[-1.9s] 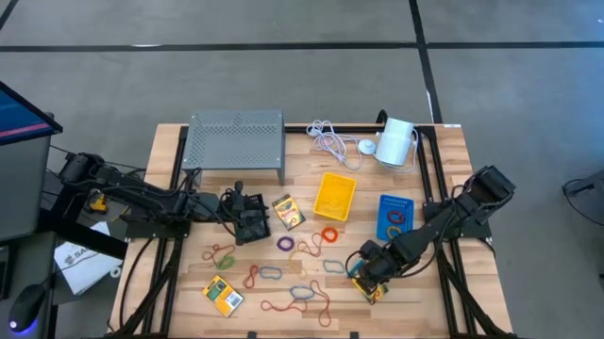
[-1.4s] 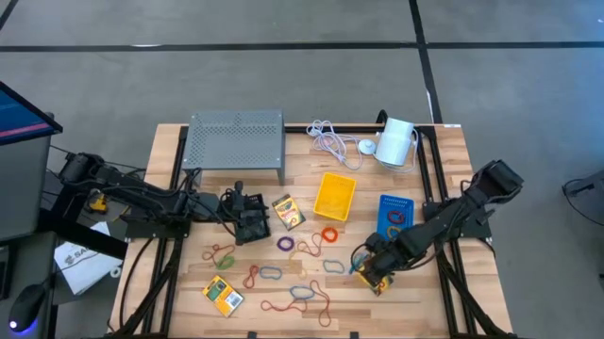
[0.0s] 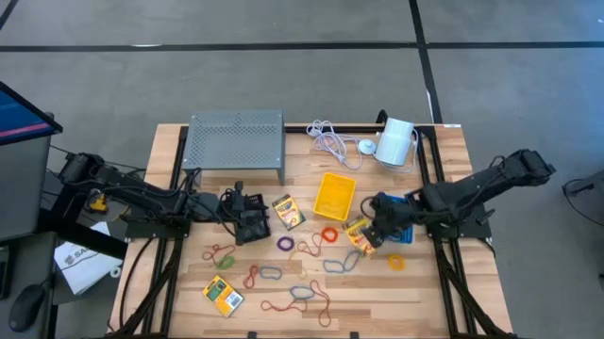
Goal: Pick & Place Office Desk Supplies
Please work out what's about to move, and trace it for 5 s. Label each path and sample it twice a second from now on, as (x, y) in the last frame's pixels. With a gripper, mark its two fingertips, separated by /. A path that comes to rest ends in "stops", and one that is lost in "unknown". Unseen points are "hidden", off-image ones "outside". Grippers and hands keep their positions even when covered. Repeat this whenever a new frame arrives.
yellow crayon box: (361, 235) (350, 218) (339, 200) (330, 187) (330, 192) (331, 196) stops
robot's left gripper: (269, 208)/(270, 216) (270, 207)/(270, 215) (270, 207)/(270, 215) (270, 207)/(271, 215) (270, 207)/(270, 215) (271, 206)/(271, 214) (282, 208)/(281, 218) (307, 219)/(306, 231) (310, 210)/(309, 222) (307, 184)/(309, 196) (294, 216)/(292, 228)
robot's right gripper: (369, 227)/(369, 227) (350, 197)/(350, 197) (347, 177)/(347, 177) (340, 182)/(340, 182) (340, 181)/(340, 181) (342, 185)/(342, 185) (356, 186)/(357, 185) (384, 204)/(386, 198) (387, 231)/(389, 226) (393, 253)/(395, 248) (393, 255)/(395, 250)

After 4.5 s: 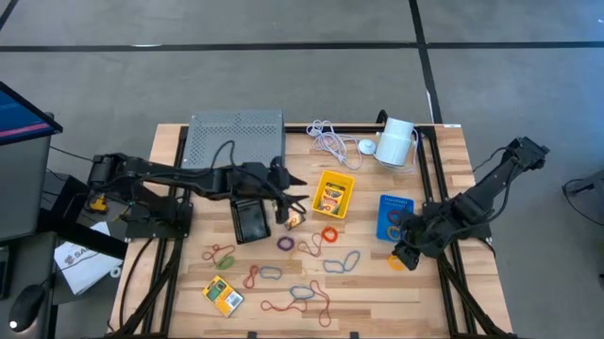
blue rubber band: (271, 273) (271, 273) (271, 273) (271, 273) hidden hidden hidden hidden hidden hidden (253, 216)
robot's left gripper: (307, 184)/(309, 196) (294, 216)/(292, 228) (268, 247)/(264, 259) (268, 264)/(263, 275) (270, 266)/(265, 277) (273, 264)/(269, 275) (272, 267)/(269, 274) (271, 270)/(271, 270) (278, 252)/(278, 252) (254, 210)/(254, 210) (250, 212)/(250, 212)
robot's right gripper: (393, 253)/(395, 248) (393, 255)/(395, 250) (390, 249)/(393, 244) (388, 247)/(391, 242) (388, 248)/(391, 243) (387, 251)/(390, 246) (386, 252)/(389, 247) (386, 252)/(389, 247) (382, 248)/(385, 243) (380, 238)/(383, 233) (372, 208)/(375, 203)

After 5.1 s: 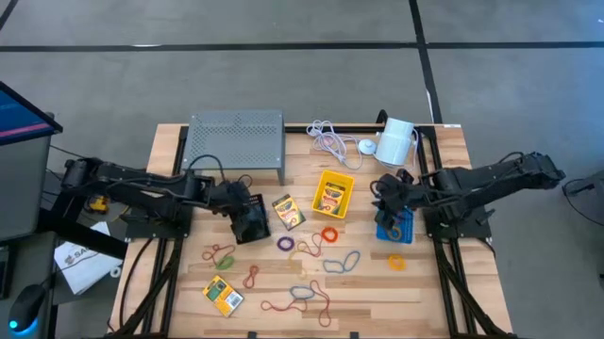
robot's left gripper: (249, 212)/(249, 212) (249, 210)/(249, 210) (248, 210)/(248, 210) (248, 210)/(249, 212) (249, 205)/(255, 216) (247, 228)/(247, 238) (220, 231)/(221, 241) (212, 240)/(215, 250) stops

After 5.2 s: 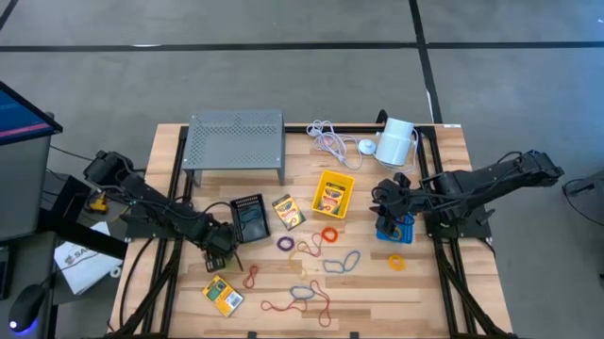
red rubber band: (218, 253) (218, 253) (218, 253) (217, 251) hidden hidden (226, 221) (243, 220) (248, 222) (251, 225) (252, 226)
robot's left gripper: (215, 242)/(217, 251) (216, 248)/(216, 248) (215, 249)/(215, 249) (214, 243)/(214, 243) (213, 234)/(213, 234) (217, 228)/(217, 228) (232, 216)/(232, 216) (242, 211)/(242, 211) (250, 214)/(250, 214) (249, 224)/(249, 224) (250, 219)/(251, 223)

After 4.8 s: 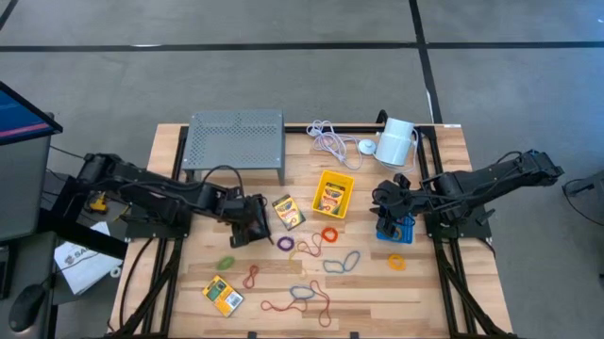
robot's left gripper: (250, 221)/(250, 222) (250, 218)/(251, 230) (279, 220)/(277, 234) (282, 231)/(279, 244) (282, 238)/(277, 250) (284, 242)/(278, 253) (284, 244)/(280, 251) (281, 254)/(280, 256) (283, 252)/(281, 257) (287, 247)/(282, 256) (284, 250)/(284, 251)

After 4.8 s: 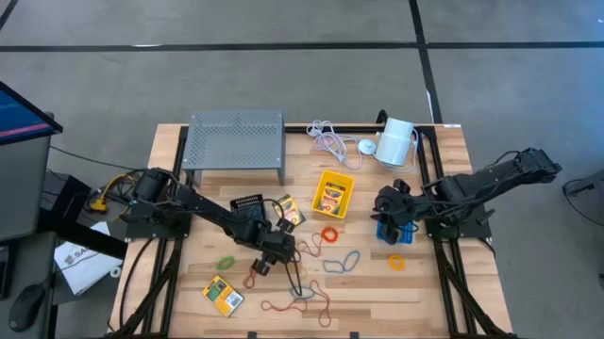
purple spiral hair tie: hidden hidden hidden (306, 229) (312, 220) (312, 218) (311, 217) (311, 216) (332, 208) (361, 203) (394, 207)
robot's left gripper: (286, 248)/(282, 254) (284, 252)/(284, 252) (291, 247)/(291, 247) (304, 228)/(304, 228) (309, 217)/(309, 217) (309, 218)/(309, 218) (309, 218)/(309, 218) (309, 214)/(309, 218) (303, 201)/(303, 217) (287, 206)/(287, 219) (288, 210)/(288, 221)
robot's right gripper: (371, 216)/(373, 210) (370, 216)/(373, 210) (360, 217)/(362, 210) (345, 220)/(344, 206) (328, 218)/(329, 204) (315, 220)/(316, 206) (314, 213)/(314, 212) (314, 214)/(314, 214) (323, 210)/(323, 210) (374, 196)/(374, 196) (400, 205)/(400, 205)

